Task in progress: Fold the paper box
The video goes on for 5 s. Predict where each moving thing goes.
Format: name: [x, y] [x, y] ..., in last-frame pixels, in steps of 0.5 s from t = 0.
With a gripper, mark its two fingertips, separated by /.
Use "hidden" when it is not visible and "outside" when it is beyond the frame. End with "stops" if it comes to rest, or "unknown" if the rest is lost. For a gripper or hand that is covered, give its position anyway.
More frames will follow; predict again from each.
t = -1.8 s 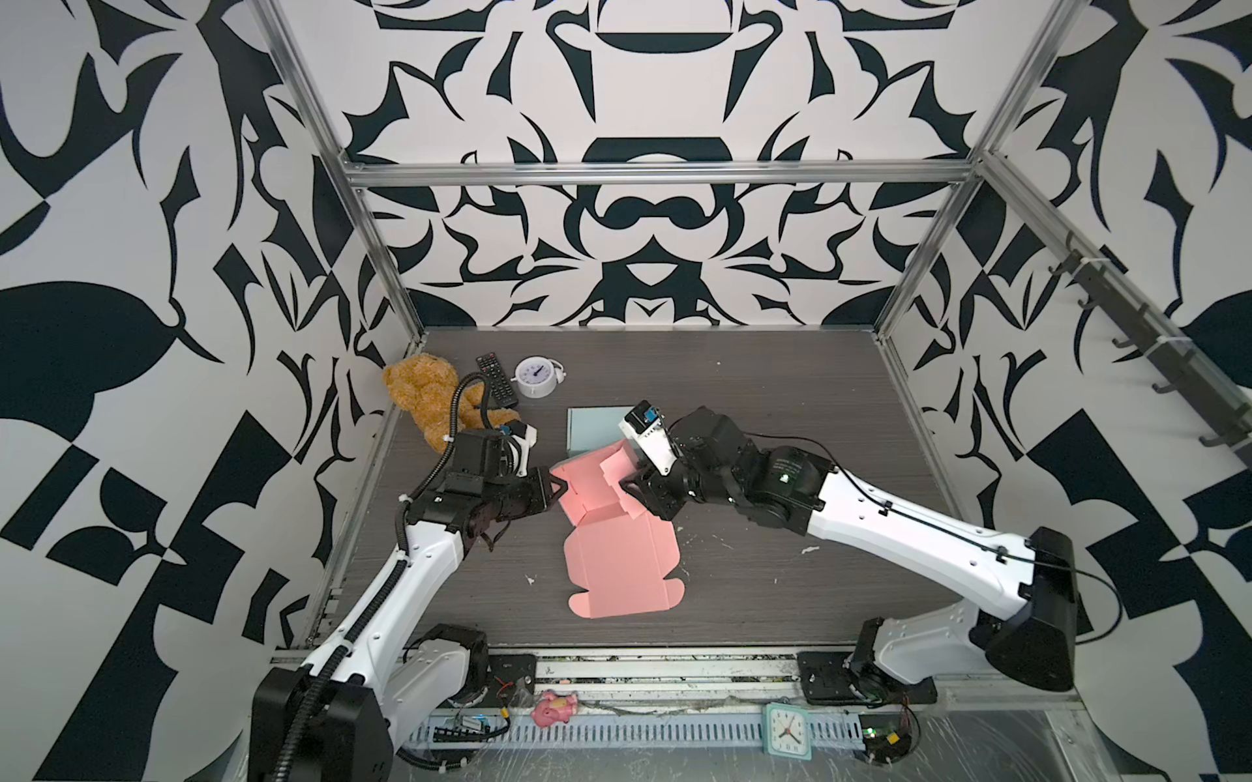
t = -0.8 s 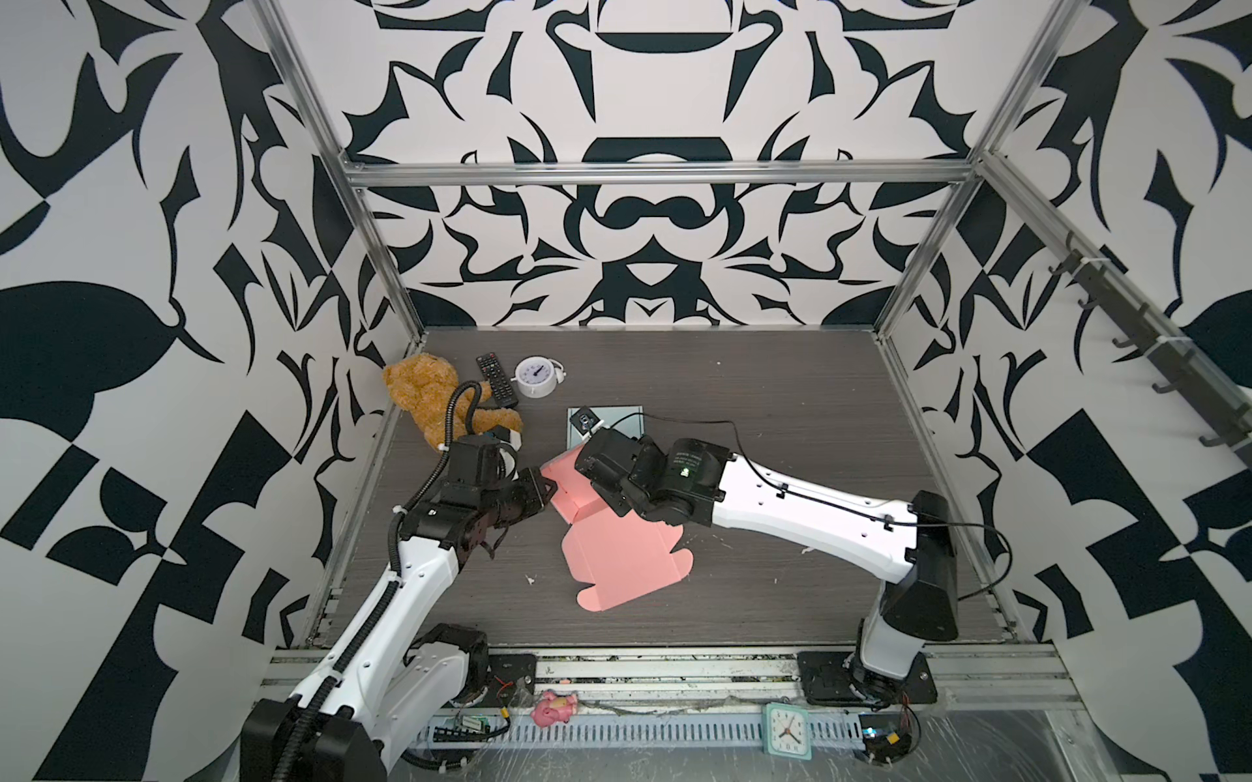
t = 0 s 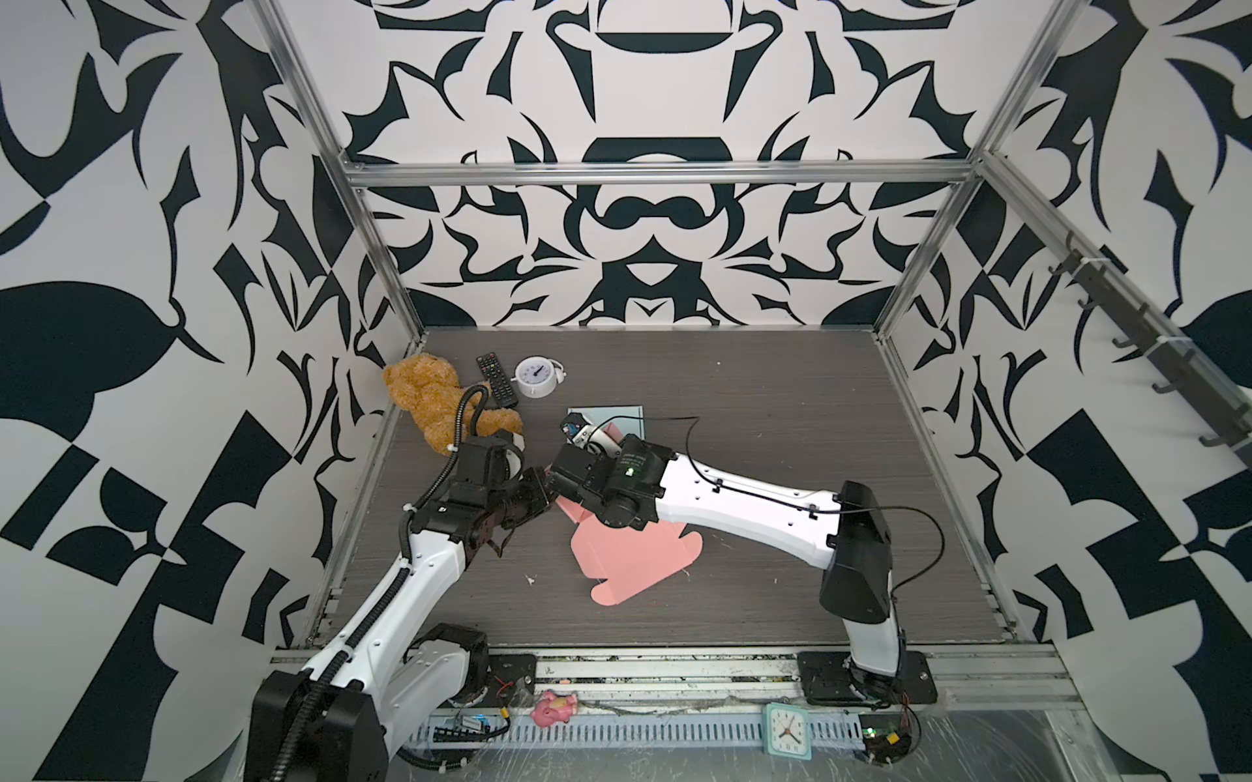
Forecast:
pink paper box: [622, 516] [624, 512] [624, 512] [621, 517] [622, 523] [638, 538] stops
robot's left gripper: [558, 489]/[560, 488] [559, 486]/[562, 484] [560, 486]/[563, 485] [559, 484]/[561, 482] [565, 481]/[568, 481] [605, 481]/[607, 482] [622, 483]/[625, 485] [625, 487]/[628, 488] [629, 482]/[633, 484] [625, 481]/[633, 485] [618, 490]/[629, 496]
robot's right gripper: [627, 454]/[631, 449] [631, 450]/[635, 446] [632, 449]/[635, 446] [628, 461]/[643, 448] [633, 470]/[676, 445] [653, 461]/[690, 449] [647, 467]/[681, 459] [647, 482]/[680, 473] [647, 503]/[681, 491] stops

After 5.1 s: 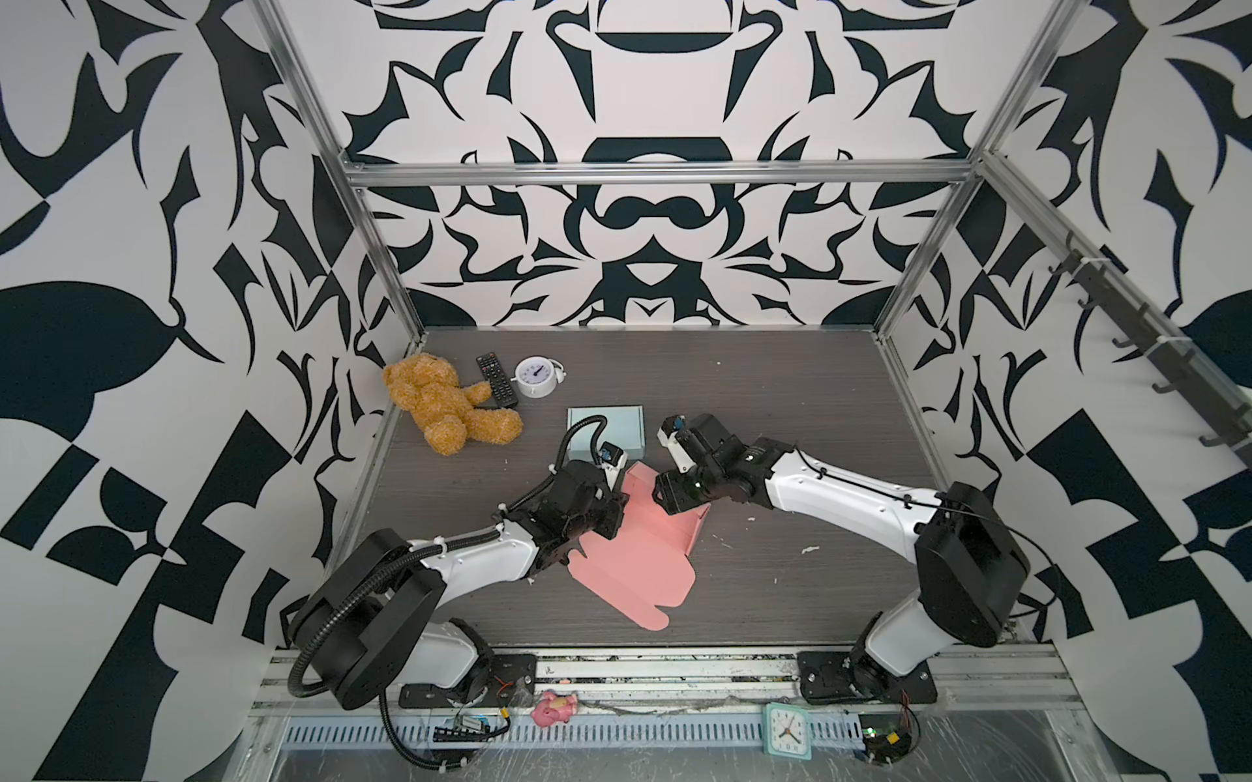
pink paper box: [640, 543] [640, 542] [640, 540] [640, 538] [641, 536] [647, 531] [651, 526] stops
robot's left gripper: [617, 492]/[628, 498] [609, 493]/[623, 499] [605, 504]/[622, 509] [607, 496]/[632, 501] [603, 503]/[630, 506] [587, 515]/[621, 518] [563, 540]/[605, 535] [577, 554]/[613, 541] [602, 543]/[617, 535] [605, 540]/[614, 536] [610, 534]/[614, 532]
robot's right gripper: [654, 497]/[681, 487] [661, 500]/[685, 492] [679, 499]/[703, 493] [690, 502]/[714, 496] [696, 501]/[722, 494] [700, 503]/[726, 496] [701, 507]/[727, 500] [703, 512]/[729, 505] [703, 513]/[729, 507] [703, 512]/[733, 505] [717, 507]/[750, 501]

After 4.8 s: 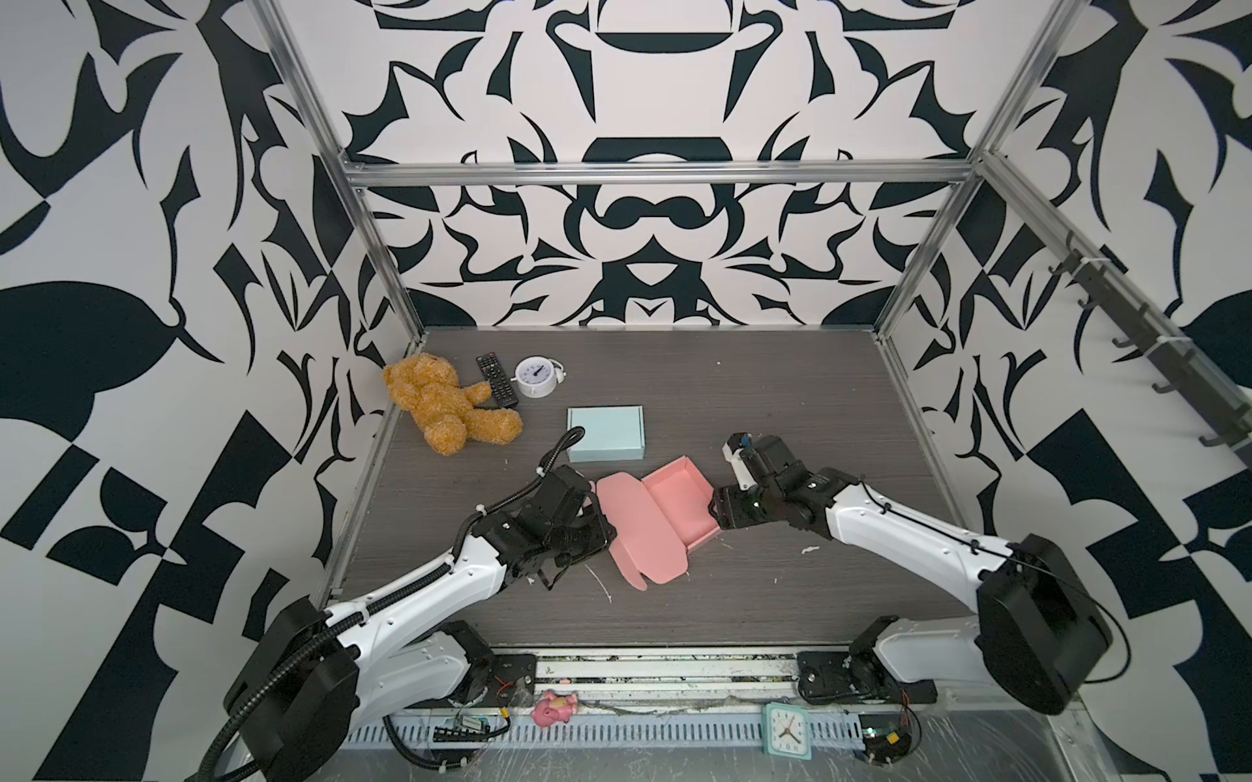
robot's left gripper: [608, 535]/[615, 532] [611, 532]/[614, 530] [619, 518]/[620, 517] [624, 507]/[626, 507] [625, 502]/[627, 503] [624, 517]/[626, 518] [625, 513]/[626, 515] [622, 513]/[624, 515] stops
robot's right gripper: [710, 510]/[742, 503] [723, 498]/[756, 492] [712, 483]/[742, 470] [686, 480]/[712, 456] [673, 491]/[689, 449] [659, 495]/[665, 451] [659, 495]/[662, 455] [663, 494]/[664, 467] [665, 489]/[666, 475] stops

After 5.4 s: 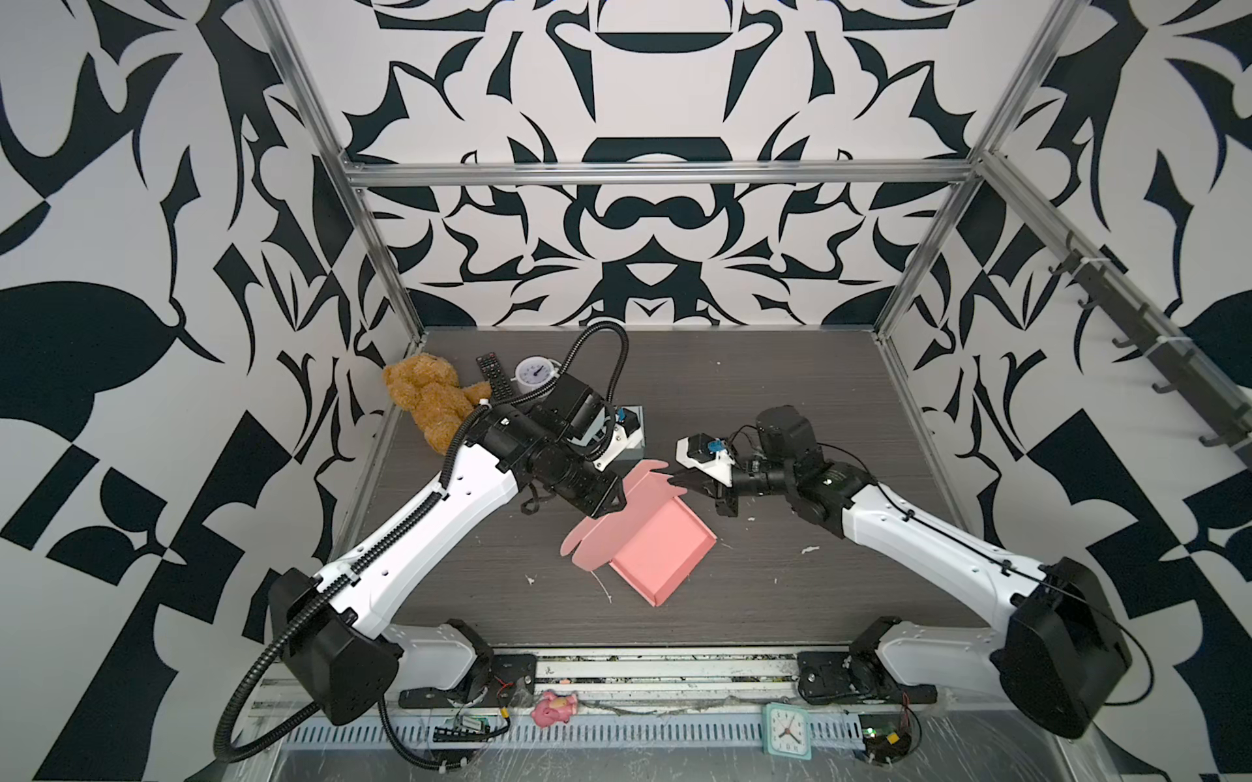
pink paper box: [644, 532] [654, 526] [665, 521] [671, 518] [673, 514] [675, 512] [674, 510] [673, 508] [670, 496] stops
robot's left gripper: [612, 499]/[622, 506] [590, 493]/[624, 508] [595, 484]/[631, 492] [603, 485]/[631, 490] [608, 492]/[625, 495] [614, 495]/[621, 496] [619, 498]/[622, 498] [618, 490]/[620, 490] [619, 469]/[620, 470] [627, 460]/[629, 461] [629, 469]/[631, 470]
robot's right gripper: [669, 481]/[669, 480] [689, 484]/[689, 483] [704, 488]/[705, 487] [714, 484]/[714, 484] [716, 482]/[717, 481] [718, 481]/[719, 481] [720, 482]/[721, 482] [720, 481]/[721, 481] [715, 469]/[717, 468] [710, 477]/[716, 475] [704, 480]/[710, 477]

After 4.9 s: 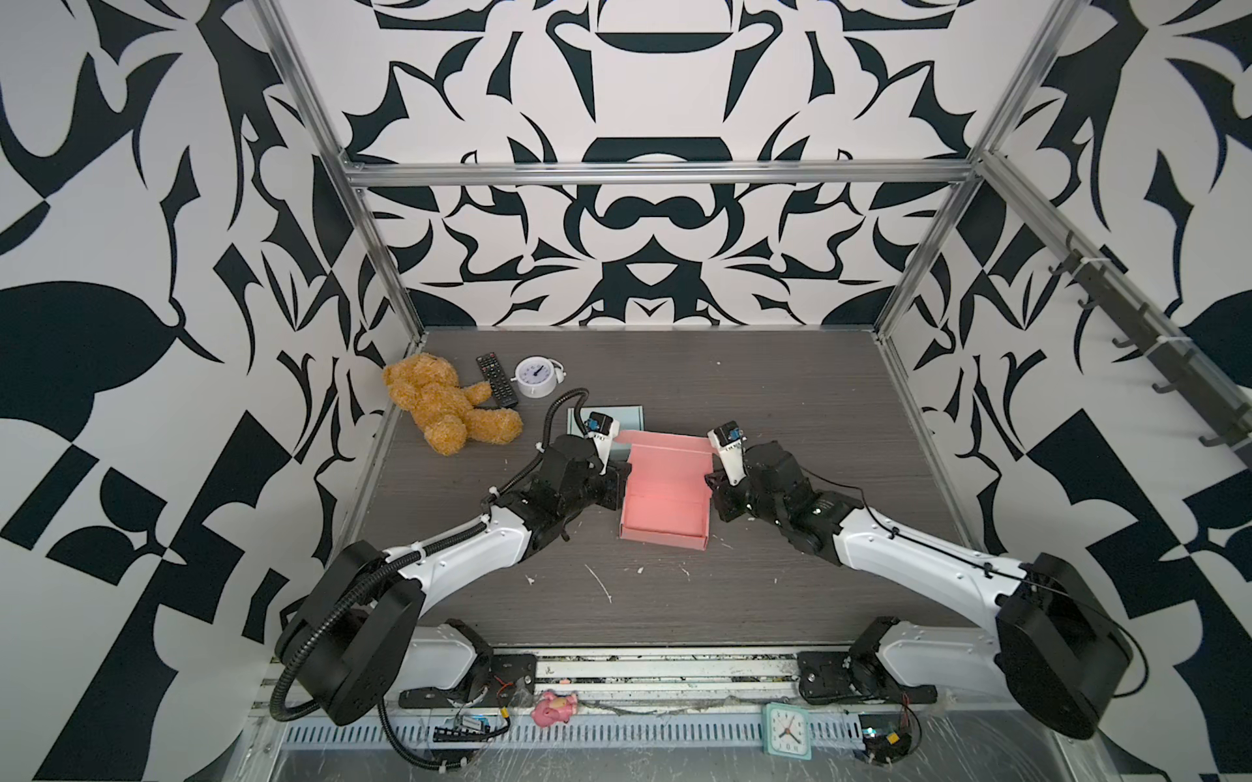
pink paper box: [667, 489] [666, 497] [665, 504] [666, 508] stops
robot's left gripper: [630, 468]/[631, 468] [628, 482]/[630, 482] [626, 491]/[627, 492] [629, 496]/[631, 497] [631, 504]/[632, 505] [630, 511]/[632, 512] [631, 513]/[633, 514] [631, 514]/[633, 515] [609, 514]/[644, 533] [583, 523]/[627, 545] [586, 503]/[636, 518]
robot's right gripper: [705, 479]/[710, 476] [703, 487]/[710, 484] [703, 491]/[710, 488] [703, 495]/[710, 492] [704, 504]/[711, 500] [704, 511]/[713, 506] [705, 521]/[725, 511] [713, 532]/[738, 518] [716, 534]/[744, 519] [716, 548]/[749, 529] [709, 521]/[748, 510]

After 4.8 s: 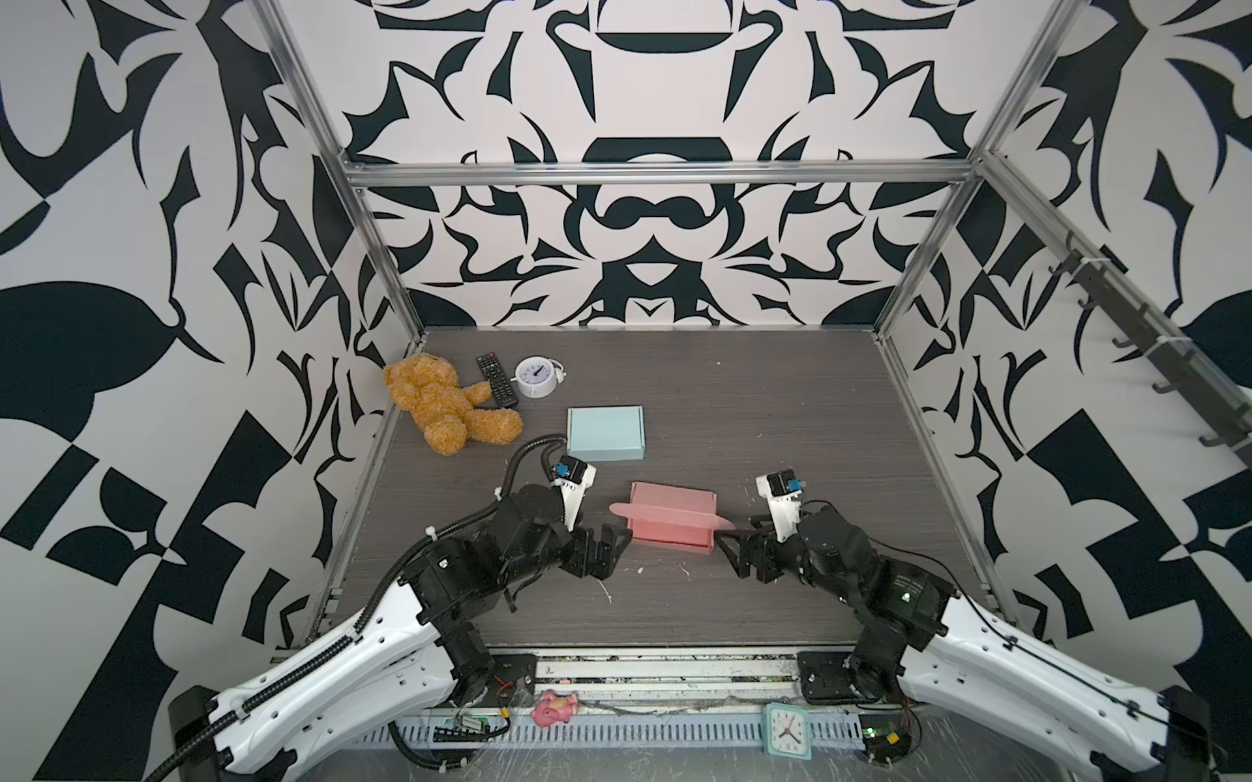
robot's left gripper: [583, 515]/[631, 534] [582, 485]/[630, 491] [591, 475]/[635, 477] [600, 479]/[641, 479] [606, 481]/[643, 480] [609, 494]/[643, 493] [608, 508]/[640, 507] [609, 515]/[639, 514] [611, 521]/[637, 520] stops
robot's right gripper: [714, 535]/[749, 521] [693, 511]/[738, 502] [692, 489]/[739, 485] [686, 498]/[732, 494] [686, 504]/[732, 499] [690, 513]/[736, 509] [692, 518]/[737, 514] [694, 525]/[738, 522] stops

